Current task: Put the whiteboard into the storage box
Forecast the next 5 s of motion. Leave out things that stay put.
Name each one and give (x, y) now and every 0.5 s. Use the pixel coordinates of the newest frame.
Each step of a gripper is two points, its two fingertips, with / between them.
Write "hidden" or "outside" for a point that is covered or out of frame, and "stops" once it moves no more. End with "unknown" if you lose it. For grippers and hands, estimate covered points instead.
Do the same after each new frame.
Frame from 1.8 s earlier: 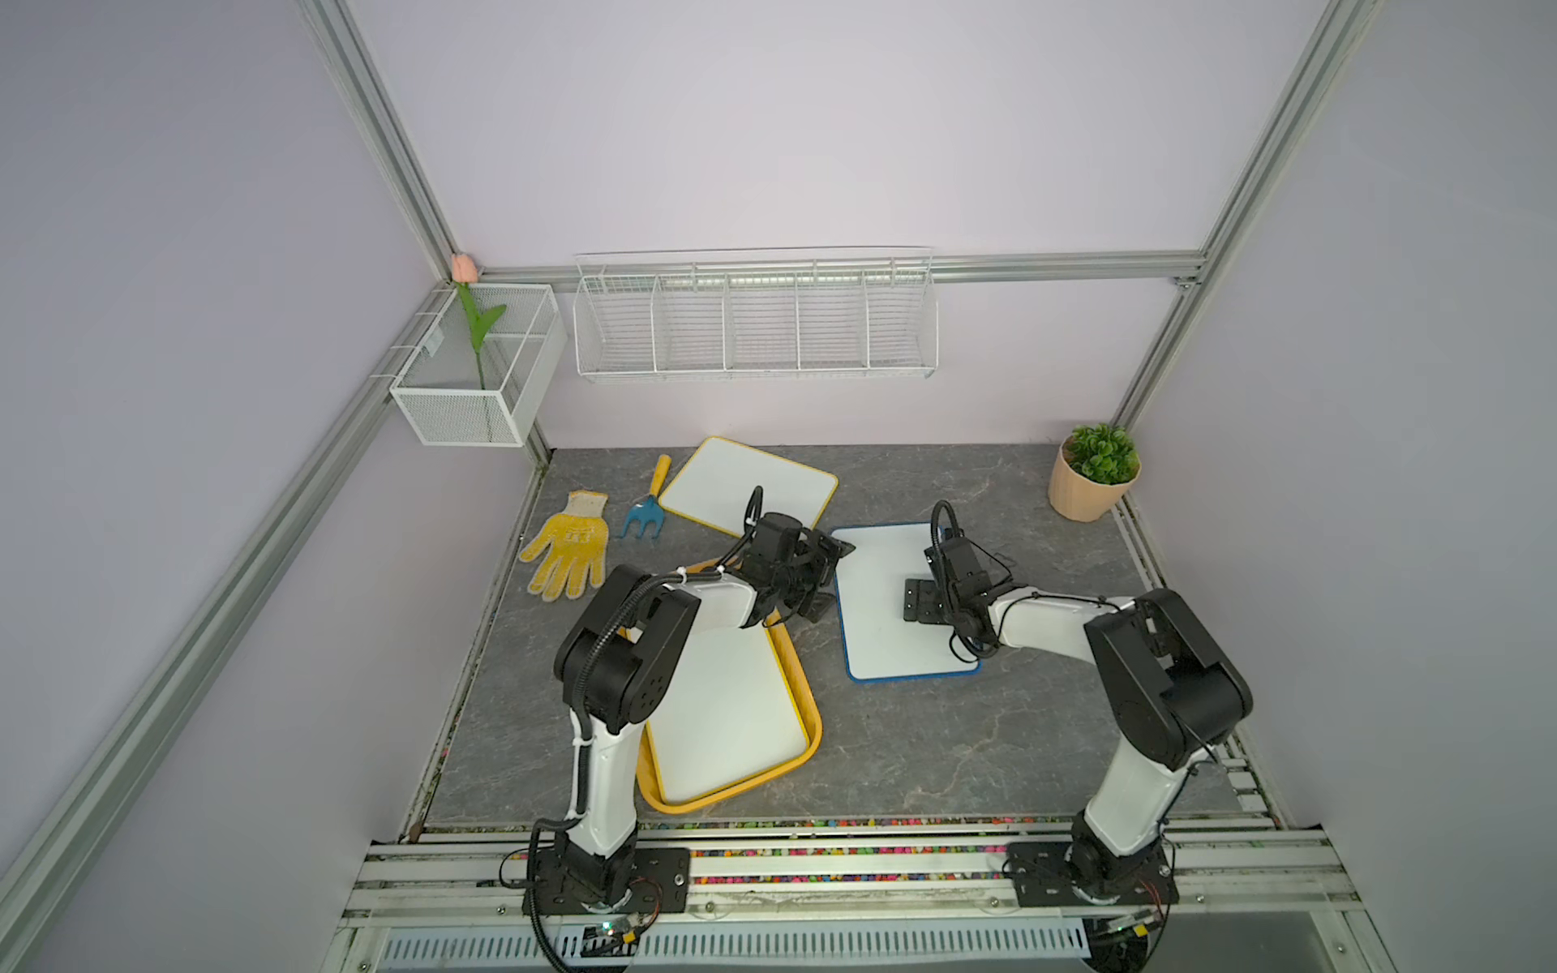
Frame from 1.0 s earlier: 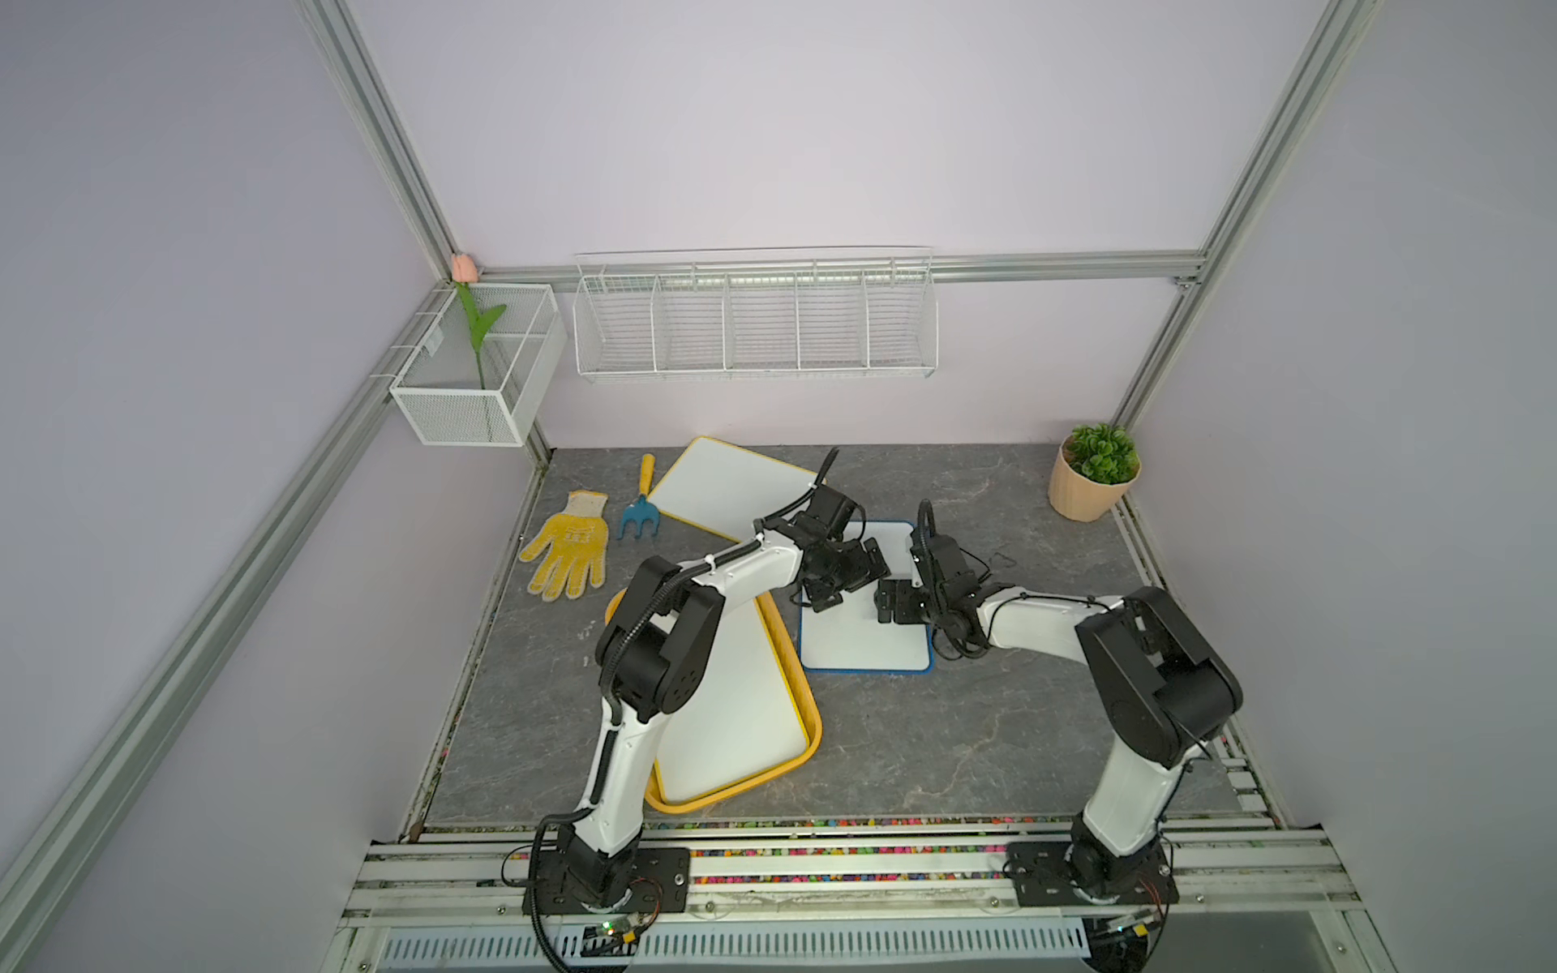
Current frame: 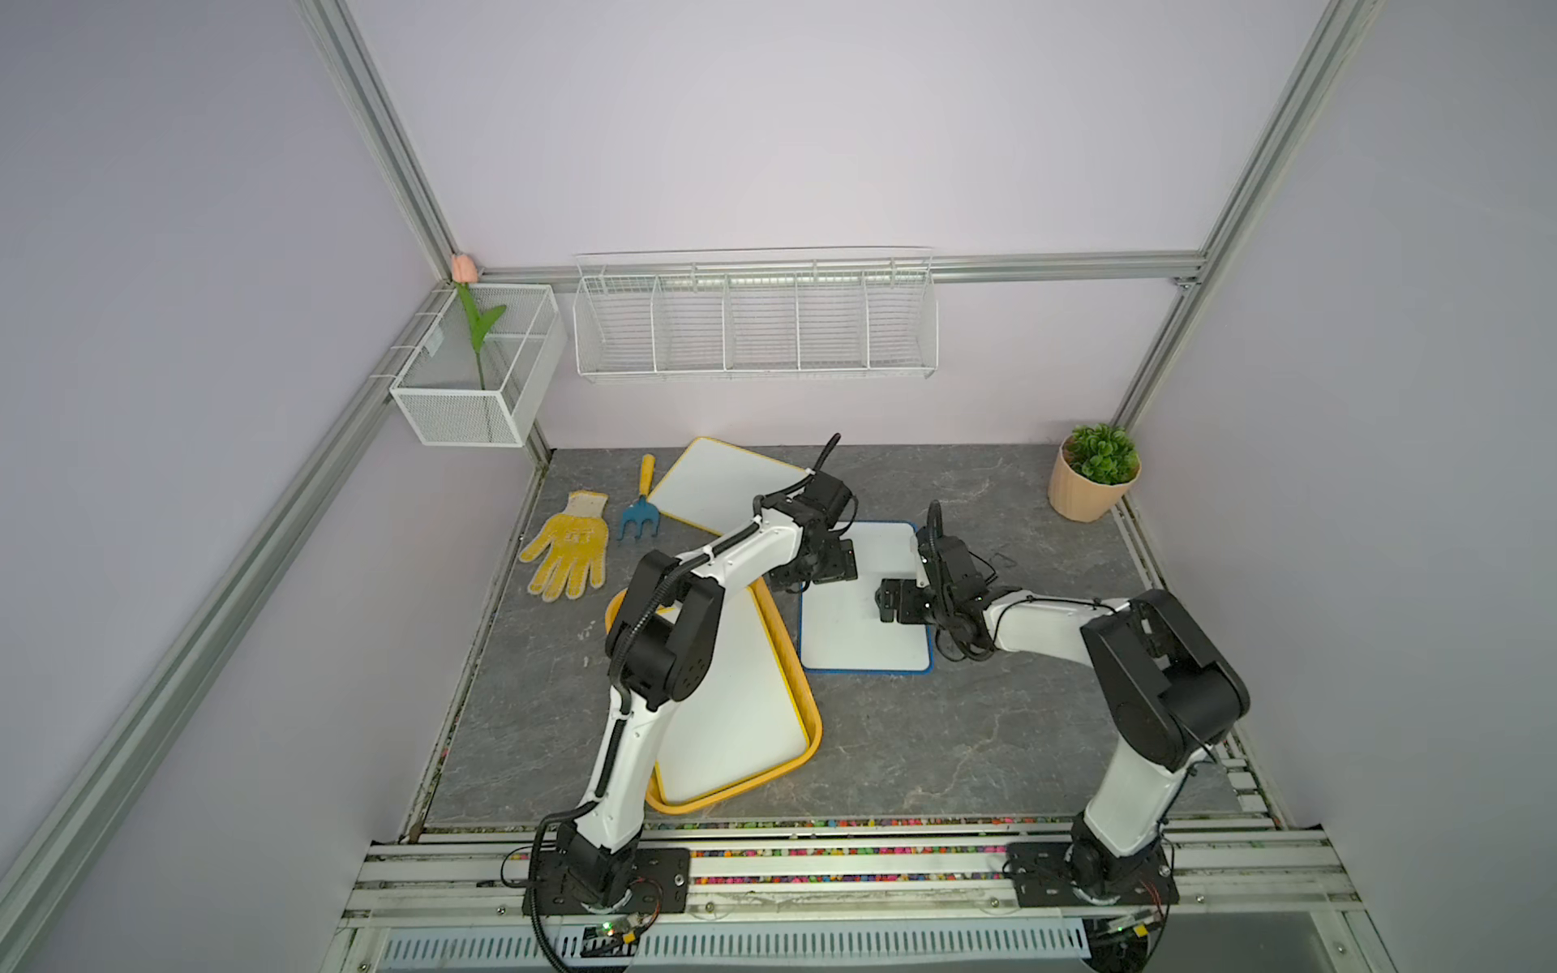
blue-framed whiteboard: (864, 596) (864, 596) (859, 589) (856, 595) (857, 603) (868, 608) (882, 608) (889, 603) (890, 598) (897, 597) (922, 581)
robot's left gripper: (792, 581)/(844, 573) (793, 584)/(846, 579) (799, 587)/(851, 580) (798, 587)/(849, 581) (796, 587)/(846, 583) (810, 589)/(860, 583) (826, 592)/(874, 582) (831, 594)/(878, 583) (834, 595)/(881, 583) (834, 597)/(881, 585) (820, 578)/(871, 569)
robot's right gripper: (877, 600)/(925, 602) (876, 606)/(925, 608) (869, 593)/(917, 596) (876, 578)/(915, 598) (884, 578)/(905, 617) (876, 599)/(898, 640) (895, 581)/(918, 621) (911, 577)/(924, 602) (920, 589)/(924, 597) (927, 592)/(929, 596) (946, 580)/(948, 581)

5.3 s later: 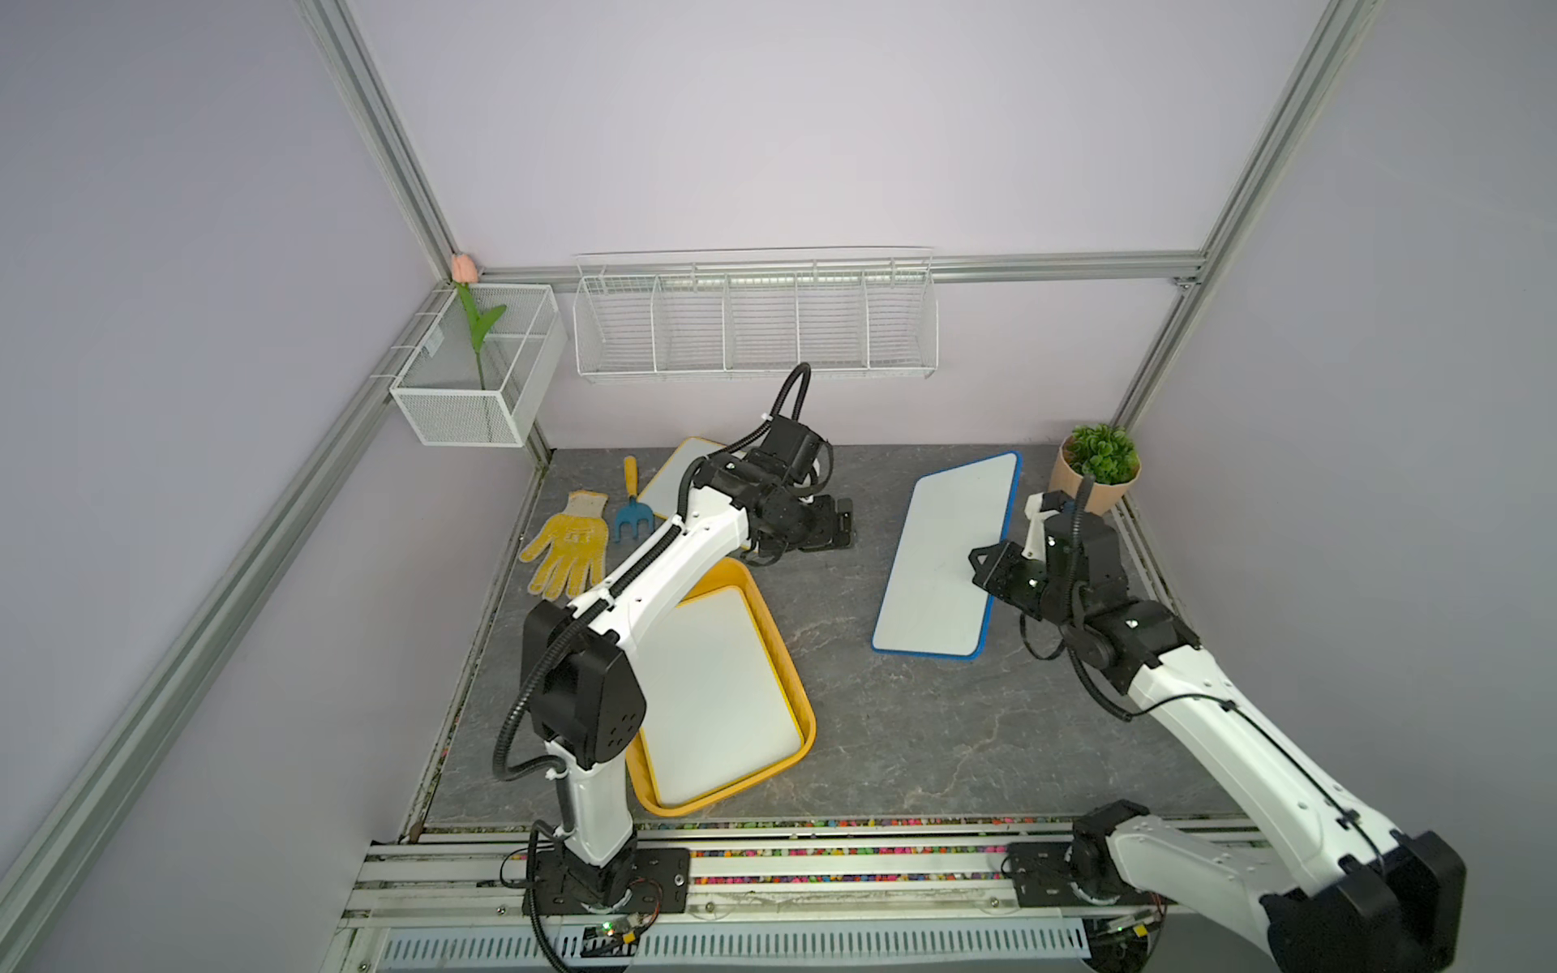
blue-framed whiteboard: (946, 559) (915, 540) (789, 590) (735, 646) (702, 681) (704, 685) (708, 689) (708, 693) (722, 691) (792, 682) (851, 668)
yellow storage box: (705, 686) (705, 686) (705, 686) (705, 686) (705, 686) (705, 686) (705, 686) (705, 686) (720, 684) (791, 671) (851, 658)
robot's left gripper: (796, 544)/(853, 537) (667, 529)/(733, 515) (591, 559)/(655, 533) (593, 568)/(656, 541) (606, 582)/(667, 555) (615, 585)/(675, 558) (616, 586)/(675, 559) (615, 587)/(674, 560) (616, 590)/(675, 564) (617, 591)/(676, 564) (648, 596)/(707, 572)
robot's right gripper: (972, 554)/(974, 555) (943, 535)/(945, 536) (812, 572)/(814, 572) (749, 632)/(751, 633) (718, 655)/(721, 656) (708, 660)/(750, 664) (718, 666)/(774, 649) (762, 648)/(809, 628) (775, 651)/(788, 646) (828, 655)/(836, 653) (927, 615)/(977, 621)

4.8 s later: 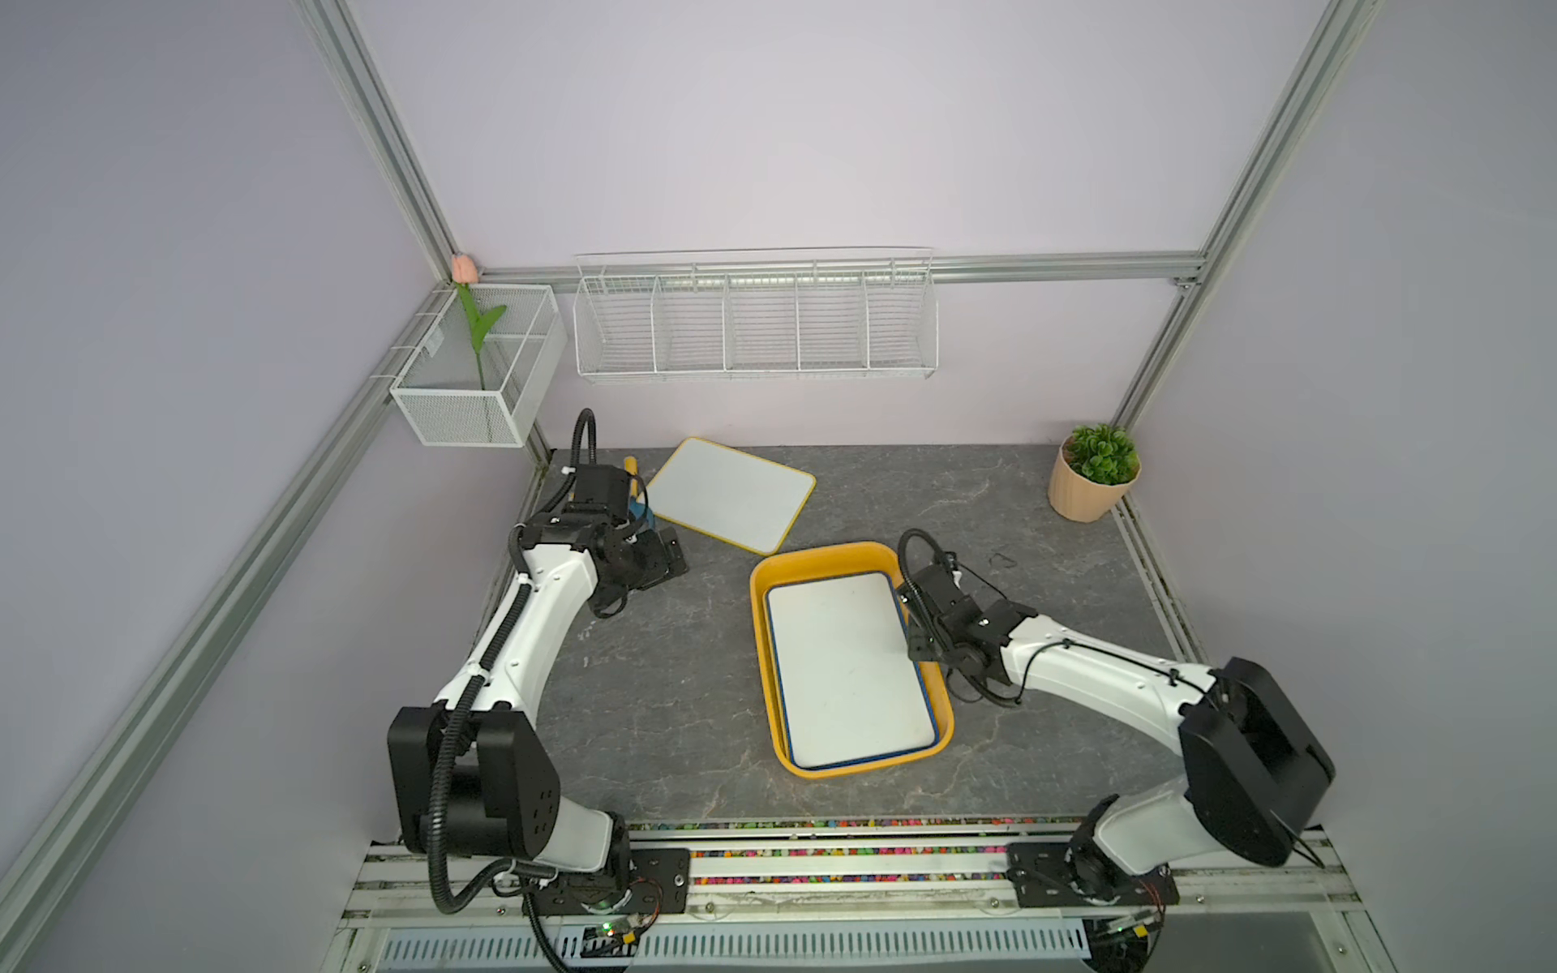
blue-framed whiteboard: (849, 669) (854, 667) (885, 662) (995, 632) stops
yellow storage box: (849, 659) (854, 657) (888, 652) (1002, 623) stops
robot's left gripper: (622, 591)/(680, 564) (718, 650)/(775, 628) (806, 668)/(863, 645) (898, 615)/(956, 600) (737, 588)/(789, 557) (701, 566)/(747, 531) (723, 534)/(770, 518) (731, 525)/(778, 522) (732, 532)/(778, 531) (730, 537)/(777, 536) (731, 554)/(779, 557)
robot's right gripper: (918, 629)/(948, 630) (930, 601)/(986, 612) (948, 599)/(1003, 613) (969, 592)/(1025, 607) (851, 575)/(900, 572) (775, 553)/(820, 550) (805, 560)/(851, 557) (809, 573)/(855, 568) (811, 579)/(858, 574) (812, 579)/(858, 574) (834, 565)/(882, 563)

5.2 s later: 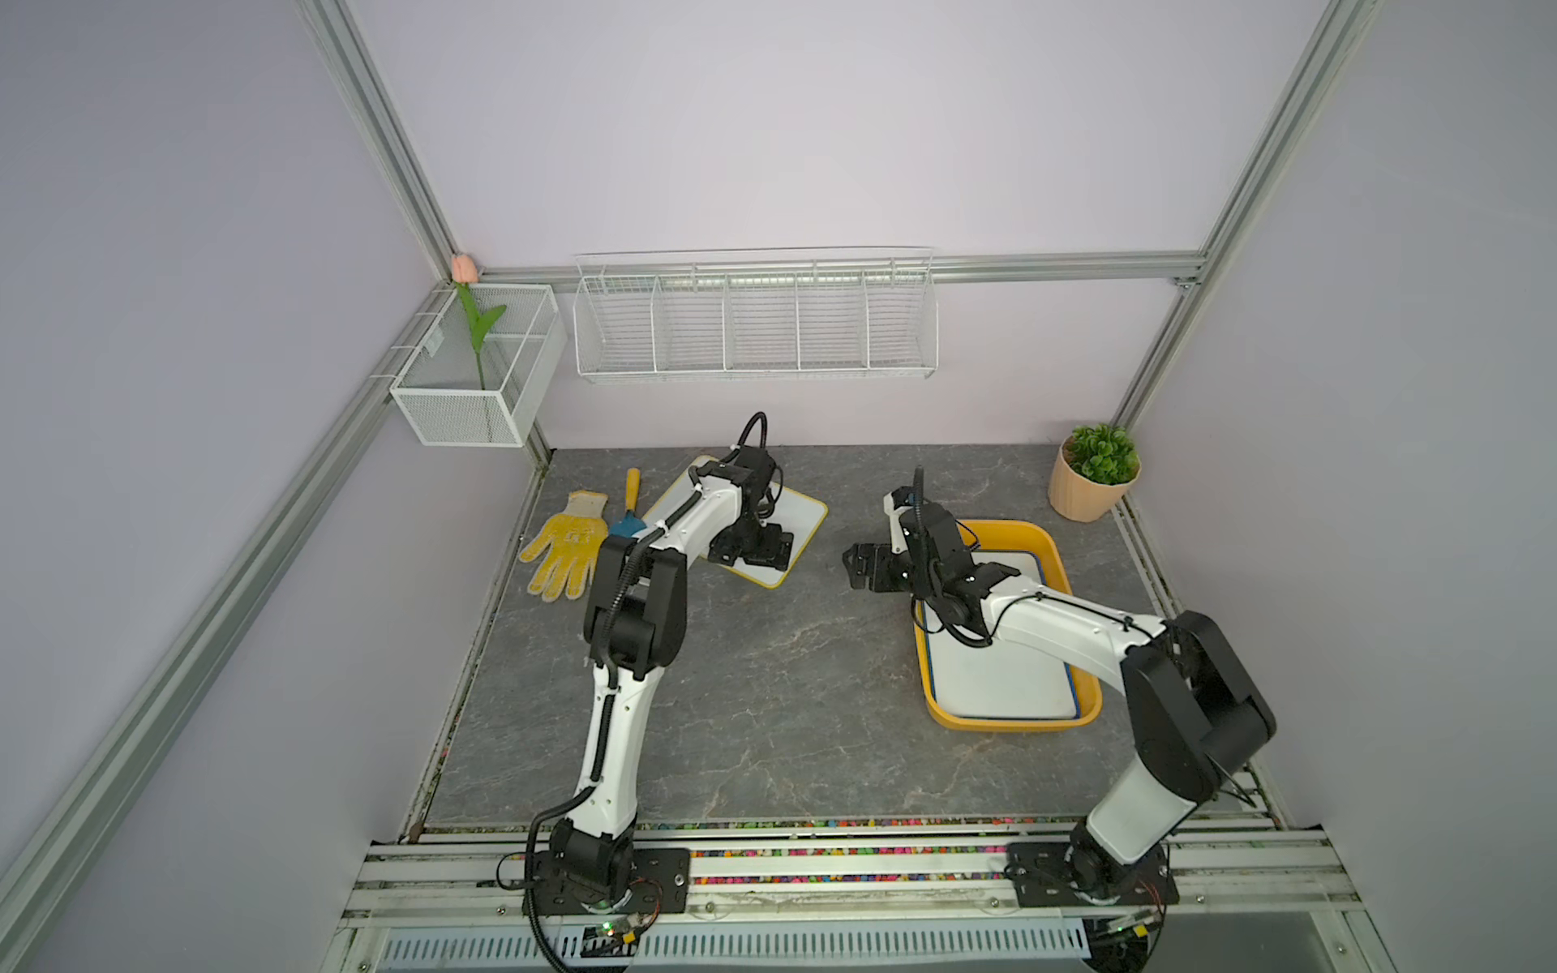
yellow-framed whiteboard: (737, 521) (749, 555) (747, 594) (747, 607) (747, 620) (749, 623) (752, 625) (764, 617) stops
robot's left gripper: (736, 565)/(785, 570) (750, 607)/(800, 617) (742, 650)/(794, 653) (717, 663)/(773, 640) (674, 705)/(721, 660) (668, 677)/(712, 633) (677, 652)/(725, 616) (693, 616)/(739, 585) (708, 599)/(754, 572) (704, 597)/(753, 578) (703, 598)/(755, 587)
robot's right gripper: (845, 555)/(893, 555) (861, 559)/(911, 560) (837, 564)/(886, 559) (798, 575)/(843, 564) (791, 594)/(834, 581) (785, 608)/(828, 592) (777, 623)/(822, 606) (784, 646)/(834, 637) (794, 654)/(846, 649) (806, 600)/(858, 606) (792, 595)/(842, 603)

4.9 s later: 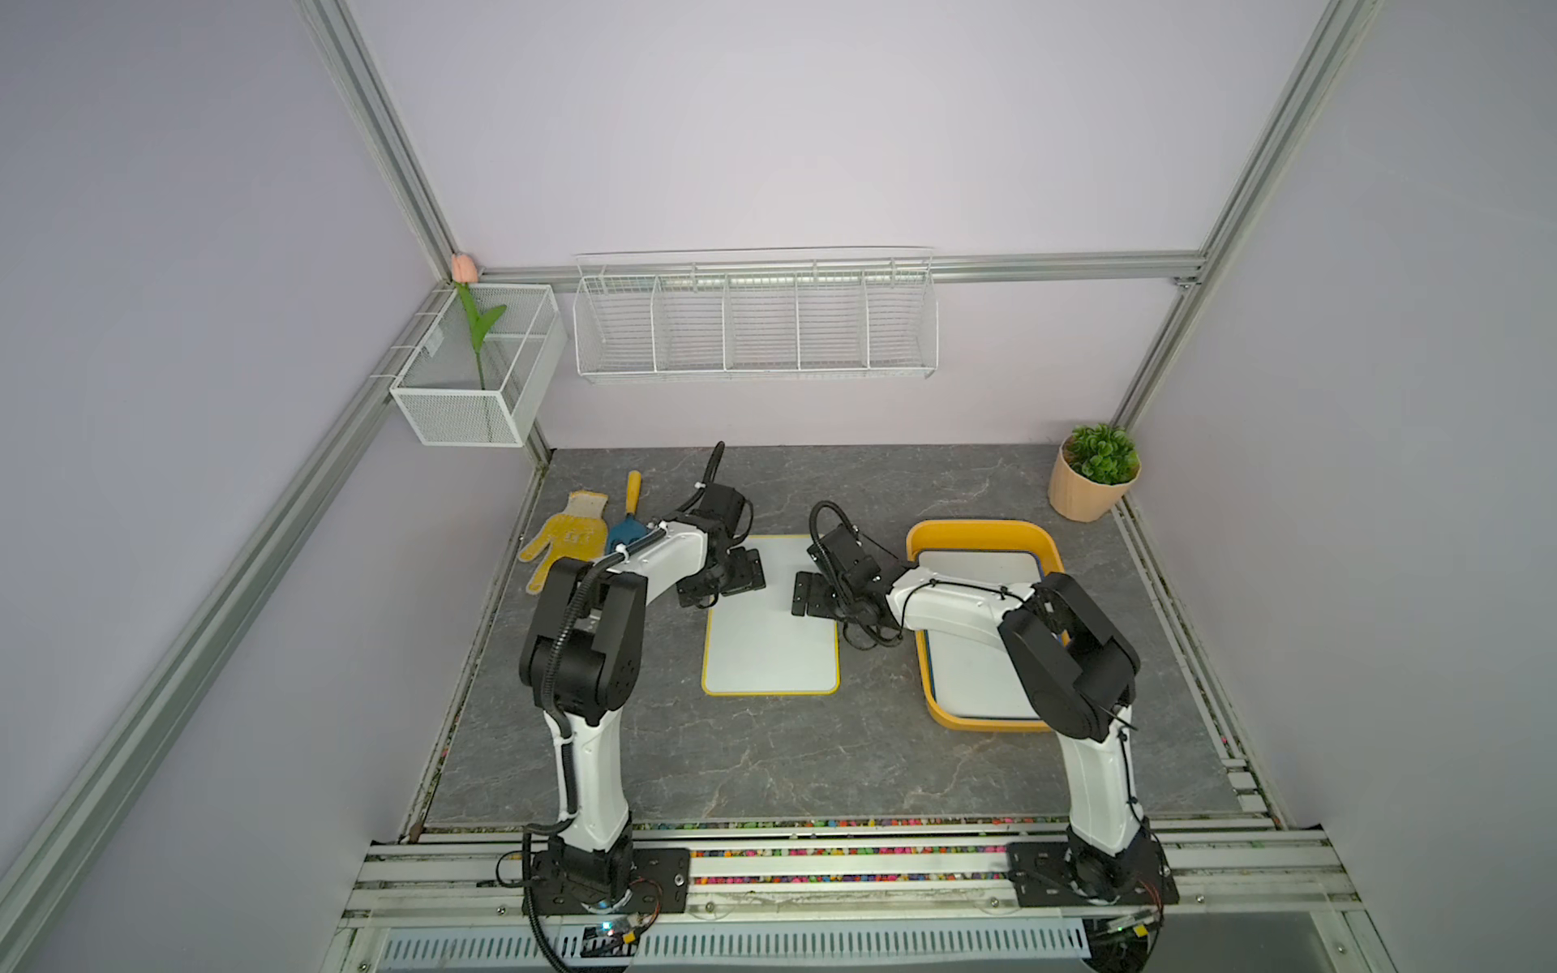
yellow-framed whiteboard: (771, 613) (790, 615) (809, 616) (823, 618) (811, 618) (800, 618) (796, 616) (794, 613) (791, 611) (788, 606) (786, 598)
robot's left gripper: (702, 598)/(753, 585) (715, 597)/(766, 585) (747, 602)/(790, 578) (758, 618)/(785, 579) (770, 626)/(791, 585) (753, 631)/(781, 590) (747, 611)/(774, 574) (747, 612)/(771, 577) (747, 605)/(767, 576) (755, 596)/(758, 591) (755, 583)/(757, 582)

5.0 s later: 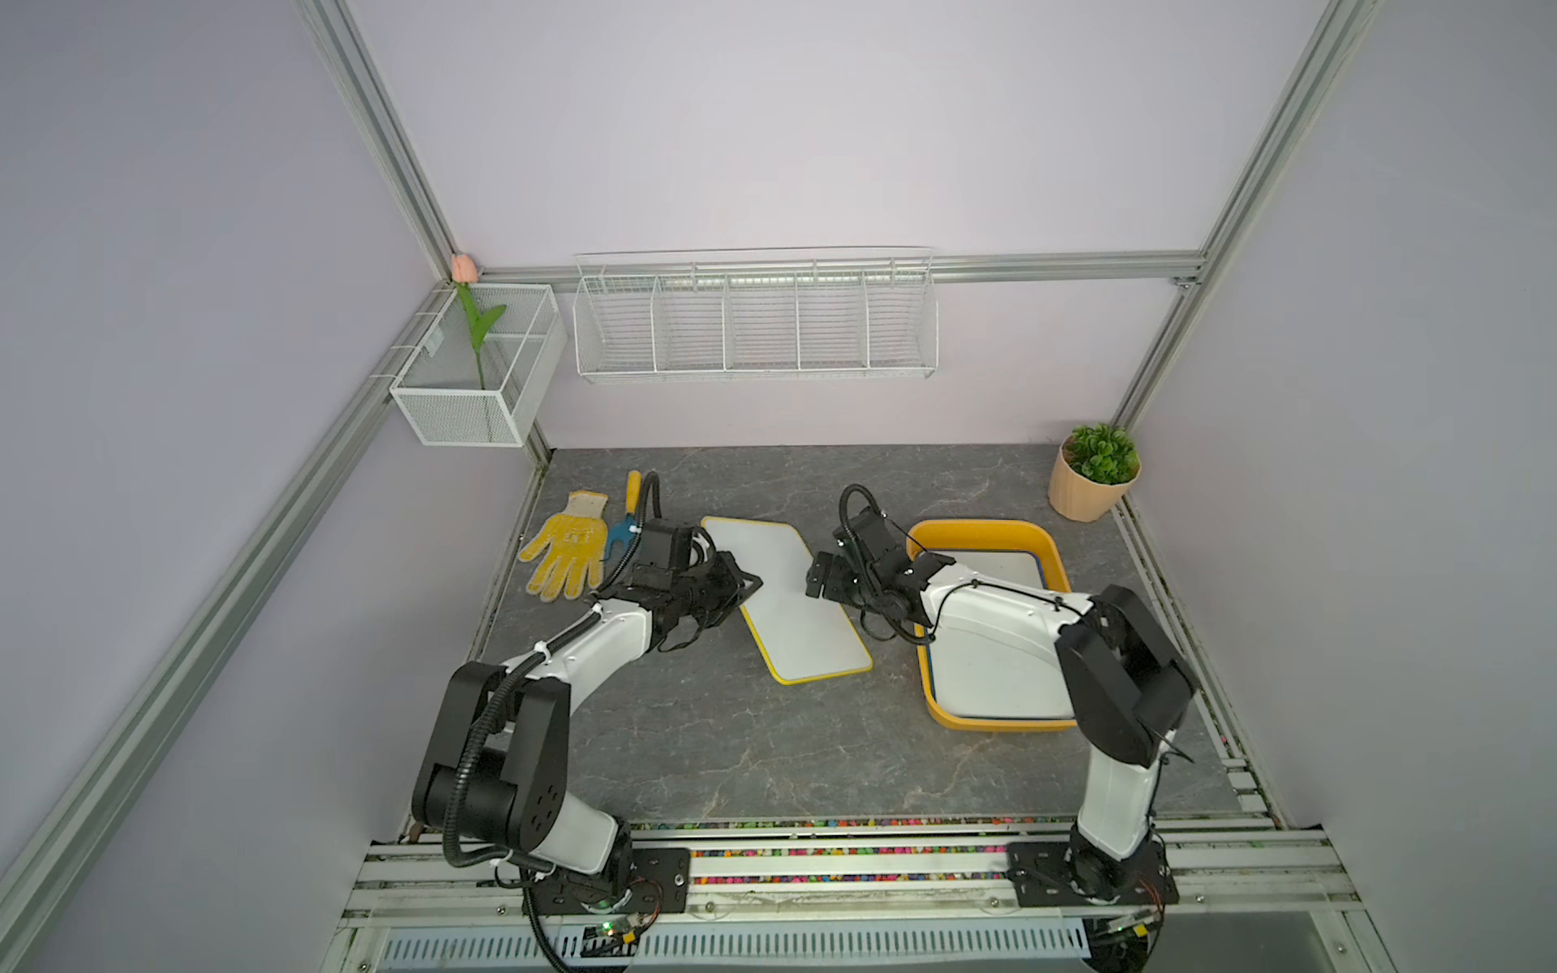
yellow-framed whiteboard: (786, 598) (801, 568) (913, 561) (995, 616) stops
robot's left gripper: (755, 583)/(757, 582) (768, 550)/(770, 548) (881, 538)/(883, 536) (963, 583)/(964, 582) (971, 590)/(973, 588) (960, 596)/(988, 578) (933, 601)/(976, 584) (895, 579)/(951, 577) (802, 531)/(863, 550) (593, 548)/(663, 533) (540, 591)/(601, 565)
robot's right gripper: (810, 574)/(860, 587) (894, 524)/(951, 537) (1003, 545)/(1066, 567) (1026, 559)/(1089, 581) (1021, 572)/(1084, 593) (1015, 580)/(1075, 601) (1024, 583)/(1082, 603) (1032, 581)/(1090, 602) (1039, 573)/(1098, 594) (1055, 585)/(1117, 604) (1050, 588)/(1109, 601)

